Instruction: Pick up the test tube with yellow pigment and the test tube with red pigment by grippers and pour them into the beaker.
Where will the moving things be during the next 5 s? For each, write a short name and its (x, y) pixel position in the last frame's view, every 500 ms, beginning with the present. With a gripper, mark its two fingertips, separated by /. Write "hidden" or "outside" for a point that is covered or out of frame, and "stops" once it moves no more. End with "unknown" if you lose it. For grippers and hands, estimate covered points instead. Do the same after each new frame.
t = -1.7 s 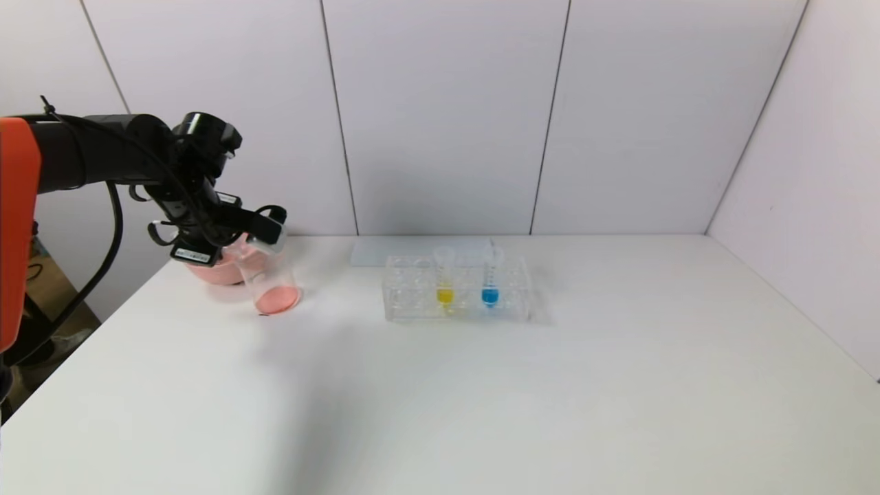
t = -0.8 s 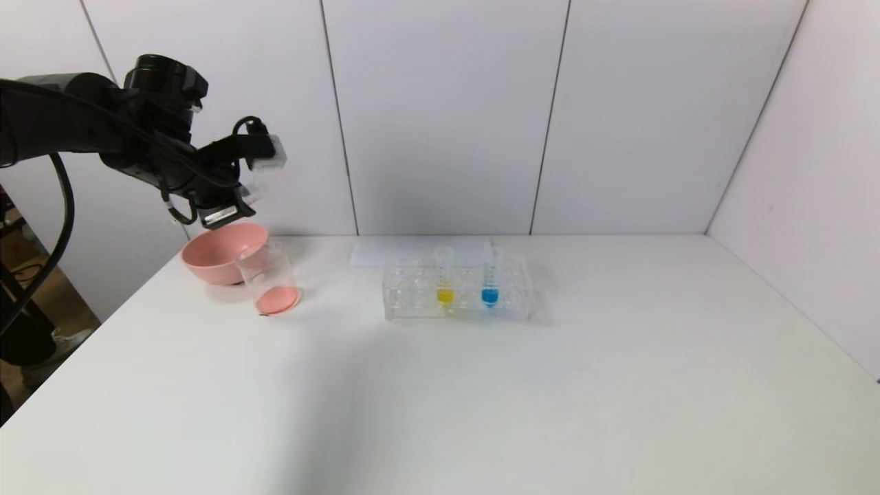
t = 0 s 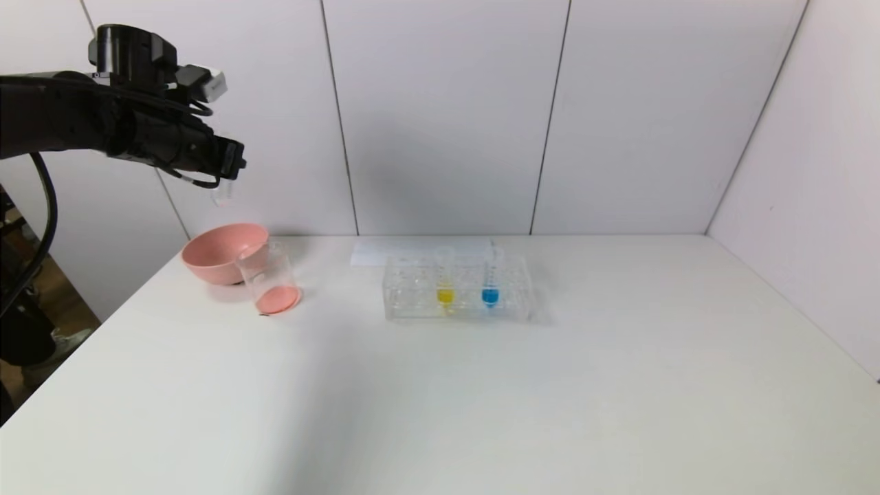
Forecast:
empty clear test tube: (224, 168) (209, 160) (192, 172) (184, 188) (196, 198) (204, 210) (209, 217) (211, 222) (212, 224) (222, 236) (236, 253)
robot's left gripper: (227, 159)/(241, 163) (209, 146)/(224, 146) (193, 166)/(208, 164) (176, 177)/(191, 175) (188, 190)/(202, 187) (197, 201)/(211, 199) (202, 209)/(215, 206) (206, 216)/(219, 214) (207, 216)/(219, 214) (202, 216)/(223, 212) (186, 216)/(237, 207)

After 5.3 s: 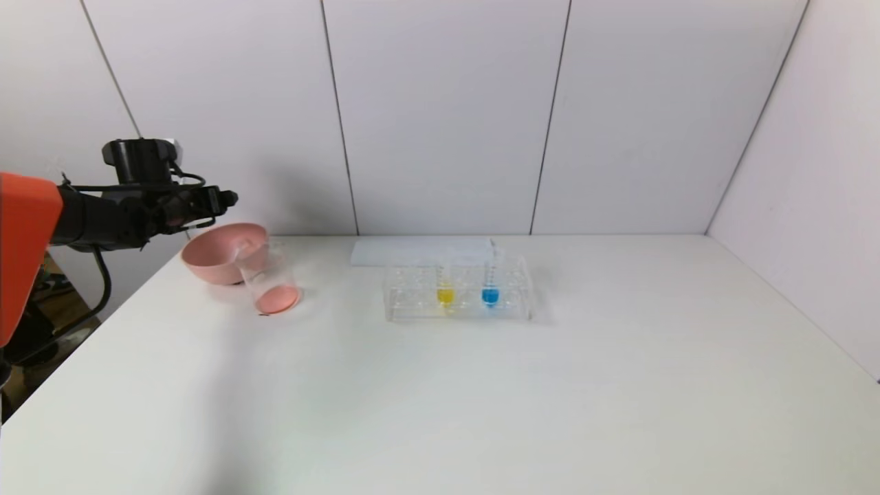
robot's left gripper: (179, 206)/(233, 197) (181, 182)/(238, 178) (186, 162)/(248, 159) (180, 154)/(248, 152) (165, 158)/(241, 159) (169, 200)/(240, 209) (177, 251)/(237, 274) (200, 266)/(255, 297) (262, 246)/(314, 275) (314, 249)/(362, 277) (362, 254)/(409, 282)

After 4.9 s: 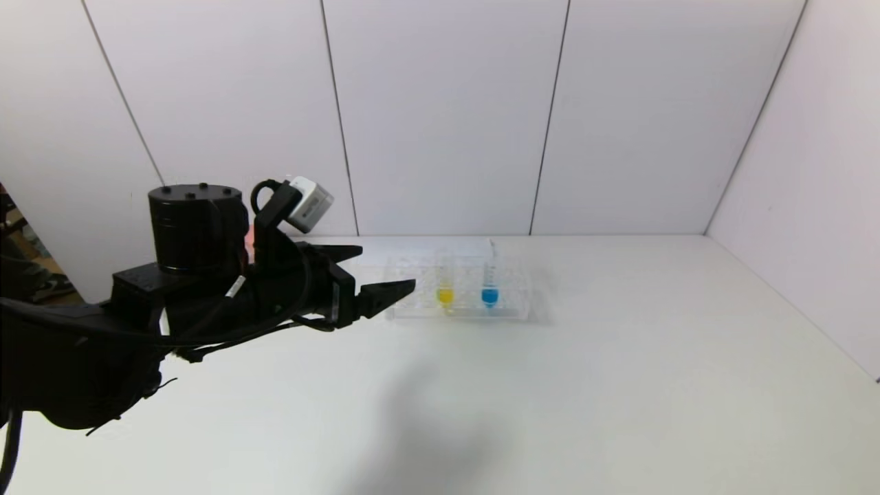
robot's left gripper: (355, 253)/(403, 282) (387, 252)/(437, 279) (407, 248)/(458, 270) (414, 250)/(468, 267) (417, 251)/(471, 266) (422, 256)/(476, 267) (420, 256)/(475, 265) (420, 259)/(474, 267) (423, 259)/(476, 267) (441, 263)/(458, 266) (443, 263)/(456, 265)

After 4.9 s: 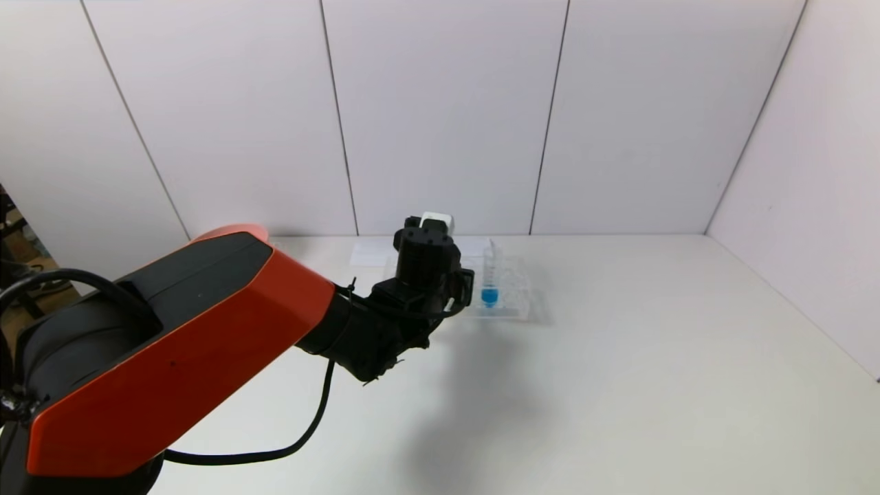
test tube with yellow liquid: hidden hidden hidden hidden hidden hidden hidden (371, 176) (344, 172) (311, 179) (280, 188)
robot's left gripper: (443, 263)/(456, 265) (442, 258)/(456, 260) (442, 246)/(456, 248) (440, 231)/(454, 233) (437, 212)/(451, 215) (426, 194)/(441, 197) (413, 174)/(429, 177) (386, 155)/(402, 157) (344, 154)/(360, 156) (306, 162)/(322, 164) (275, 175)/(291, 176)

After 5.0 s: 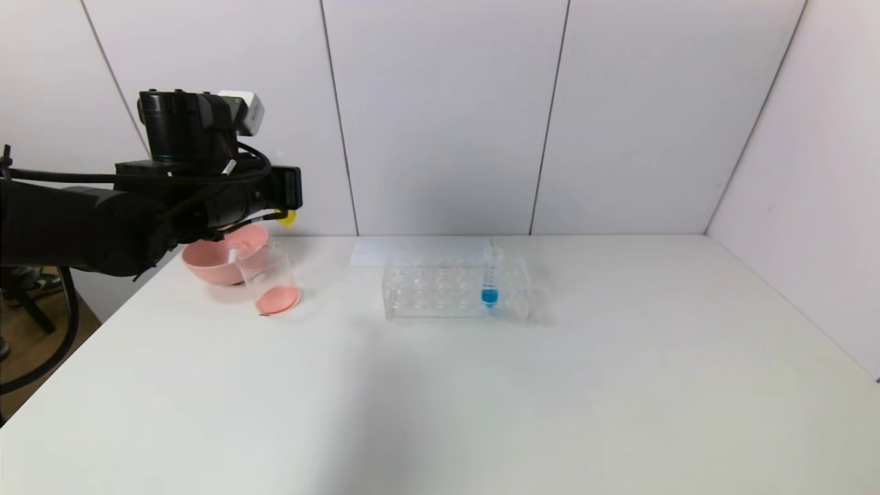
test tube with yellow liquid: (280, 188) (245, 195) (209, 199) (190, 204) (182, 208) (175, 213) (170, 220) (172, 225) (175, 227) (180, 227) (183, 226)
robot's left gripper: (275, 175)/(291, 176) (239, 182)/(255, 183) (204, 186)/(221, 185) (176, 191)/(193, 190) (172, 195)/(189, 194) (169, 198)/(187, 197) (163, 206)/(180, 205) (167, 214)/(184, 214) (169, 211)/(186, 211) (175, 211)/(192, 211) (181, 210)/(196, 212)

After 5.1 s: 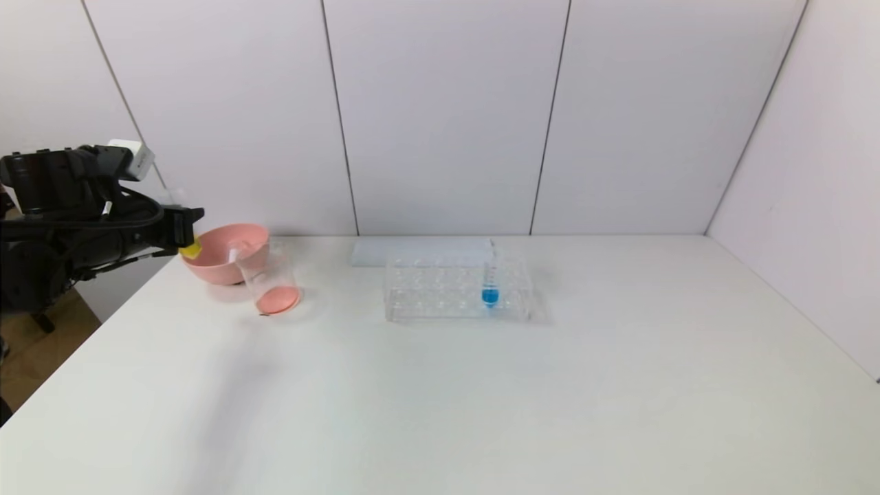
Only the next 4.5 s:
robot's left gripper: (183, 210)/(198, 212) (198, 209)/(211, 212) (199, 210)/(211, 214) (192, 214)/(203, 220) (195, 217)/(205, 224) (196, 220)/(204, 227) (196, 218)/(202, 228) (194, 212)/(200, 223) (197, 212)/(202, 224) (202, 218)/(207, 230)

